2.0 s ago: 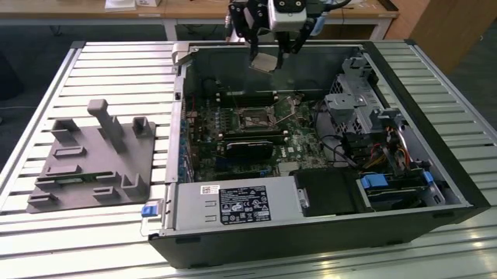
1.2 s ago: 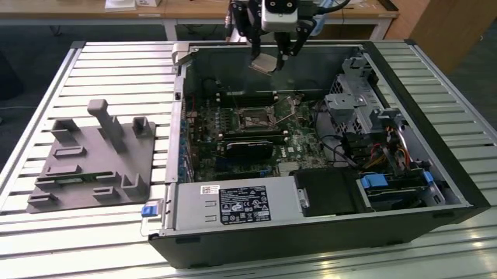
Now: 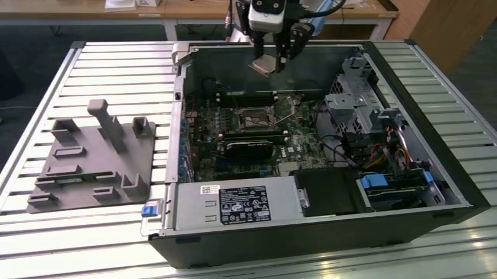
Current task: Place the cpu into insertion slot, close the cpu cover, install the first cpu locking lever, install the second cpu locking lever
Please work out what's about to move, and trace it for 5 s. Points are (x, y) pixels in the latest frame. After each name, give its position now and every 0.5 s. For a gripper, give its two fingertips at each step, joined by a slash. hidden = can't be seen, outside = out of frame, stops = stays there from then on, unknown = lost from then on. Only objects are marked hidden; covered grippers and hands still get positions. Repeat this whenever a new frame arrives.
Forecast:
gripper: (278, 78)/(260, 67) (277, 79)/(261, 67) (277, 81)/(262, 68) (277, 82)/(263, 68) (276, 83)/(264, 69) (276, 84)/(266, 70) (275, 85)/(267, 70) (275, 86)/(268, 71) stops

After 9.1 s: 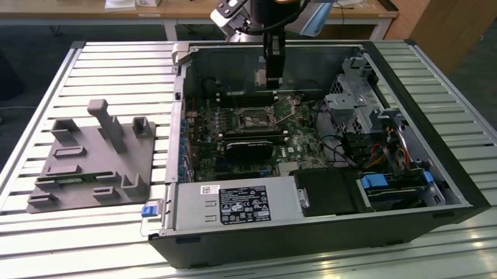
silver square CPU: (269, 77) (268, 78) (268, 80) (268, 81) (268, 82) (268, 83) (268, 84) stops

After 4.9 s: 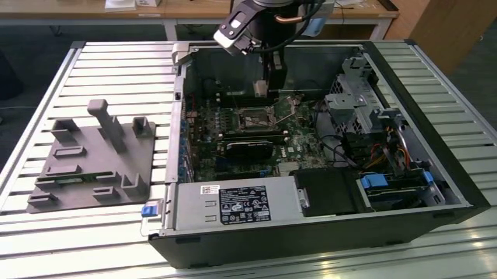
silver square CPU: (267, 88) (267, 89) (267, 90) (267, 92) (267, 93) (266, 94) (266, 96) (265, 97) stops
gripper: (271, 104)/(268, 89) (271, 106)/(268, 90) (271, 107)/(268, 92) (271, 108)/(268, 93) (270, 109)/(267, 94) (270, 111)/(267, 95) (270, 112)/(267, 97) (269, 113)/(267, 98) stops

